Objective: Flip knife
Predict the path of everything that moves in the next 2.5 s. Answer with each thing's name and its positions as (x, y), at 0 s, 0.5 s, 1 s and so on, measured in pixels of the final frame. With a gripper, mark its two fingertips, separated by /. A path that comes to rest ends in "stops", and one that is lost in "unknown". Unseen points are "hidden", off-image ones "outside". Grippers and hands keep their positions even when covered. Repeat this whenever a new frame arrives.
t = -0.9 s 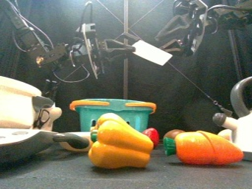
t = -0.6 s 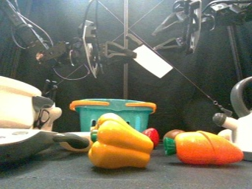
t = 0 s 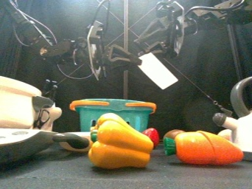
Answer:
toy cleaver with white blade: (156, 68) (155, 78) (155, 78) (165, 78) (171, 79) (171, 81)
left gripper: (142, 62)/(141, 63) (143, 71)/(141, 72) (146, 71)/(144, 73) (157, 71)/(156, 73) (164, 72)/(163, 74) (164, 74)/(163, 75)
right gripper: (135, 41)/(138, 54) (150, 46)/(155, 58) (150, 49)/(159, 59) (153, 55)/(162, 63) (157, 61)/(164, 66) (159, 66)/(163, 68)

